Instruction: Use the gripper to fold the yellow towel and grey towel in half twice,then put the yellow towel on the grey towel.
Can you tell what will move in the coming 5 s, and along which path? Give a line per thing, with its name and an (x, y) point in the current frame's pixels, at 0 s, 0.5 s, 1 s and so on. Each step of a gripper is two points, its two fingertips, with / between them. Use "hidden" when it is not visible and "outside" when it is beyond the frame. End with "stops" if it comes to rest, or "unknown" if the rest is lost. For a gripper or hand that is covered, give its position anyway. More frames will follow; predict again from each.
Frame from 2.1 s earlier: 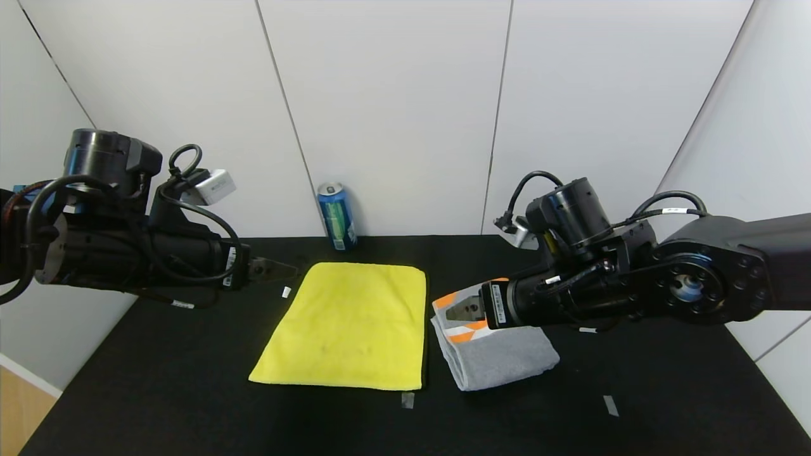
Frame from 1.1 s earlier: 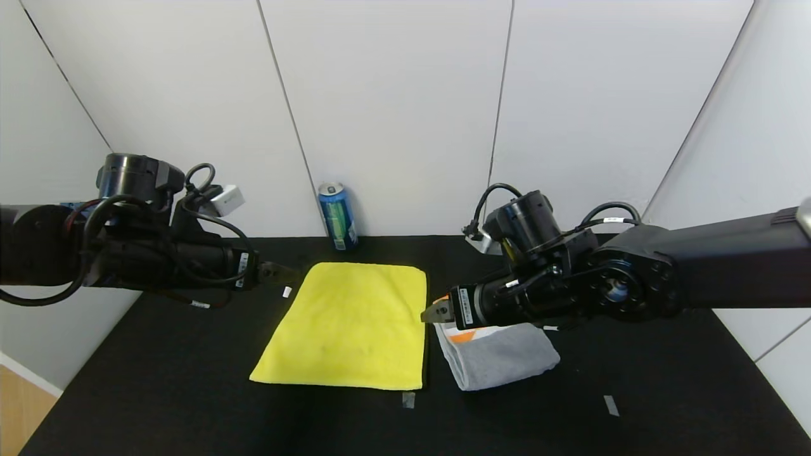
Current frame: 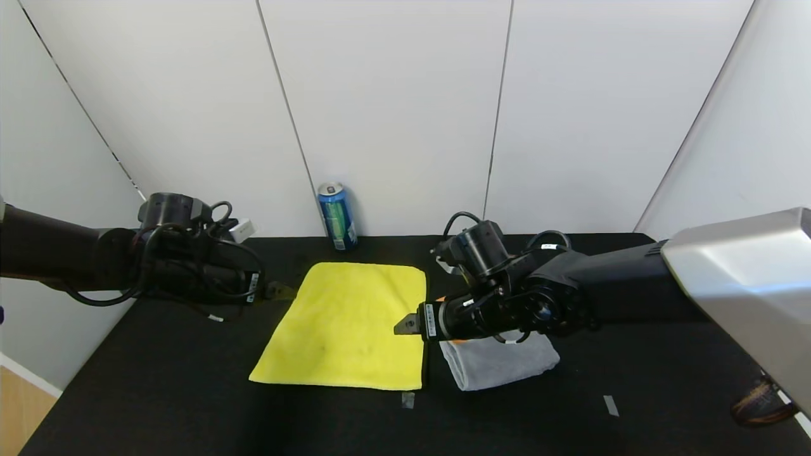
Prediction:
robot's left gripper: (245, 294)/(291, 296) (235, 335)/(282, 337) (233, 356)/(281, 357) (236, 360)/(284, 362) (243, 363)/(289, 364) (247, 367)/(292, 368) (249, 368)/(294, 370) (253, 368)/(292, 370) (270, 370)/(275, 370) stops
robot's right gripper: (399, 331)/(448, 330) (395, 339)/(445, 337) (392, 346)/(442, 343) (390, 352)/(440, 348) (390, 359)/(439, 354) (390, 361)/(439, 355) (391, 360)/(440, 355) (391, 360)/(440, 355) (391, 360)/(440, 355) (389, 361)/(439, 356) (381, 376)/(432, 367)

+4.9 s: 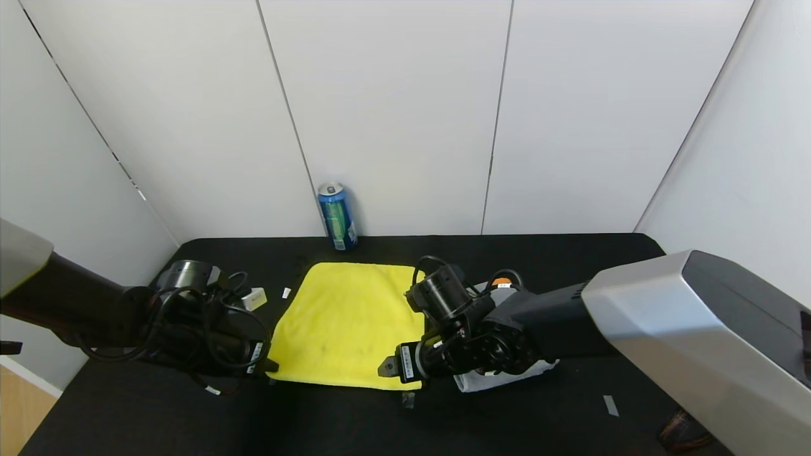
yellow towel: (351, 328) (351, 328) (351, 328) (351, 327) (350, 329) (346, 338) (341, 348) (336, 358) (332, 364) (328, 369) (325, 371)
robot's left gripper: (271, 369)/(274, 369) (270, 368)/(273, 368) (269, 367)/(272, 368) (269, 368)/(272, 368) (268, 372)/(271, 372) (261, 370)/(264, 370) (243, 371)/(246, 372) (227, 386)/(231, 386) stops
robot's right gripper: (384, 371)/(434, 363) (378, 380)/(429, 371) (390, 380)/(418, 375) (402, 378)/(406, 378) (408, 379)/(411, 379) (412, 380)/(415, 379) (413, 382)/(417, 381) (419, 402)/(423, 400) stops

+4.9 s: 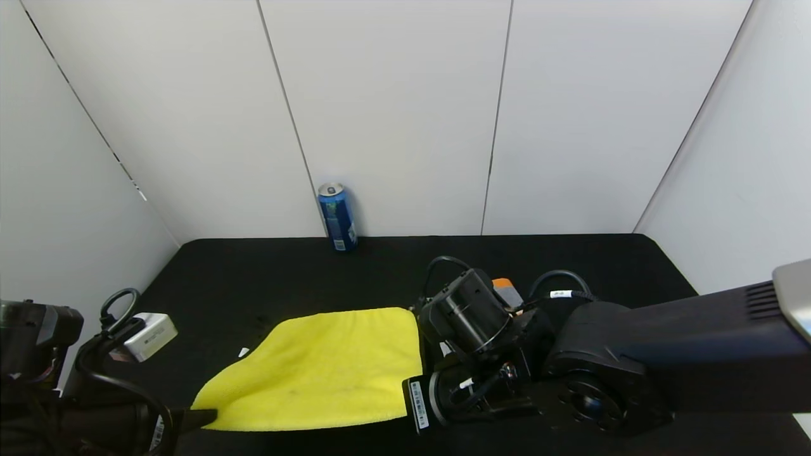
yellow towel: (324, 374) (327, 365) (328, 360) (328, 361) (328, 361) (328, 361) (328, 359) (326, 354) stops
robot's left gripper: (227, 387)/(231, 387) (223, 393)/(227, 394) (216, 404)/(219, 405) (216, 404)/(219, 405) (215, 404)/(219, 405) (215, 404)/(219, 405) (207, 414)/(210, 415) (217, 391)/(220, 391) (215, 373)/(218, 374) (218, 373)/(221, 373) (226, 366)/(230, 366)
robot's right gripper: (419, 402)/(423, 401) (419, 404)/(423, 402) (419, 404)/(424, 403) (419, 404)/(424, 403) (419, 404)/(423, 403) (419, 404)/(423, 403) (417, 404)/(421, 403) (403, 380)/(408, 379) (402, 365)/(407, 365) (401, 362)/(405, 361) (401, 351)/(406, 350)

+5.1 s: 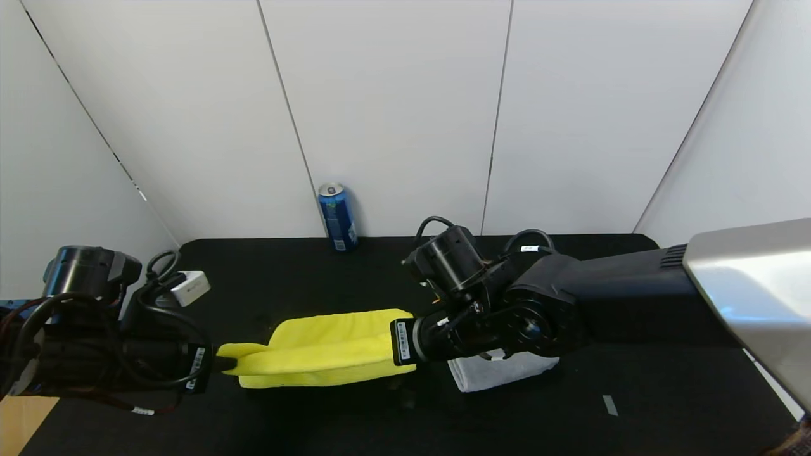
robot's left gripper: (227, 364)/(230, 365) (230, 362)/(233, 362) (241, 343)/(244, 344) (252, 345)/(255, 345) (257, 334)/(263, 335) (245, 332)/(276, 336) (231, 323)/(271, 327) (221, 312)/(266, 317) (210, 339)/(260, 342) stops
robot's right gripper: (402, 350)/(406, 349) (402, 346)/(406, 346) (402, 334)/(406, 334) (399, 332)/(403, 332) (401, 322)/(411, 322) (388, 319)/(420, 319) (382, 312)/(423, 312) (381, 310)/(424, 309) (391, 330)/(438, 328) (386, 338)/(434, 336) (386, 338)/(434, 336)

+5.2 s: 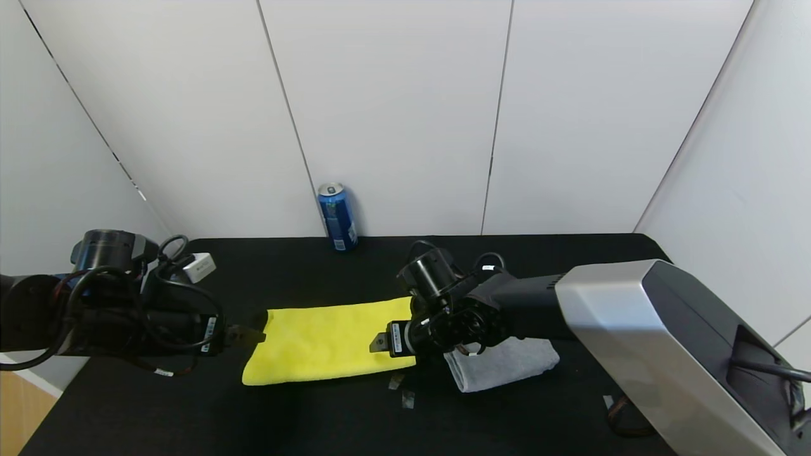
yellow towel: (333, 342) (333, 342) (332, 341) (336, 338) (342, 334) (364, 328) (379, 323) (372, 323) (361, 327) (355, 329) (351, 329)
robot's right gripper: (386, 339)/(433, 336) (382, 345)/(430, 341) (382, 346)/(430, 343) (402, 340)/(405, 340) (408, 323)/(411, 323) (430, 307)/(432, 308) (445, 299)/(448, 299) (420, 295)/(423, 295) (385, 317)/(388, 316) (359, 337)/(362, 337) (340, 330)/(343, 329)

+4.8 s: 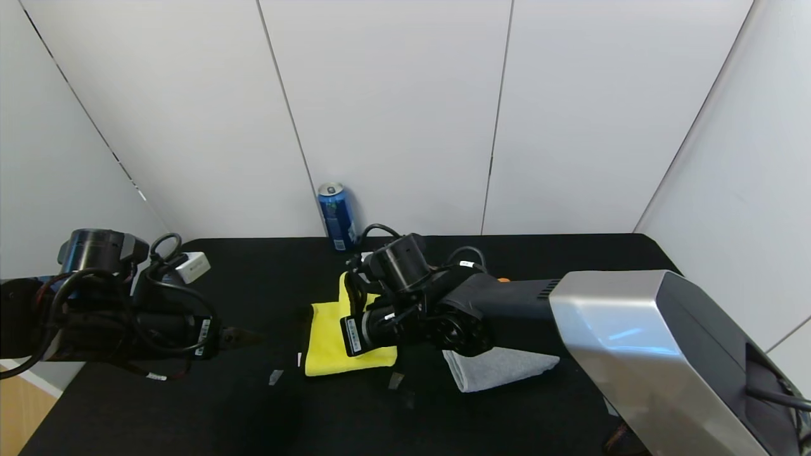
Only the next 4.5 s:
robot's left gripper: (206, 336)/(257, 340) (206, 337)/(257, 341) (206, 338)/(257, 341) (206, 337)/(257, 341) (206, 338)/(258, 342) (232, 330)/(278, 330) (263, 326)/(307, 323) (276, 345)/(318, 340) (279, 352)/(320, 347) (284, 358)/(325, 352)
robot's right gripper: (349, 334)/(352, 333) (334, 325)/(337, 324) (333, 338)/(335, 337) (319, 346)/(343, 336) (302, 329)/(342, 315) (340, 305)/(383, 296) (356, 309)/(400, 301) (355, 321)/(399, 313) (350, 329)/(394, 321) (347, 336)/(391, 327)

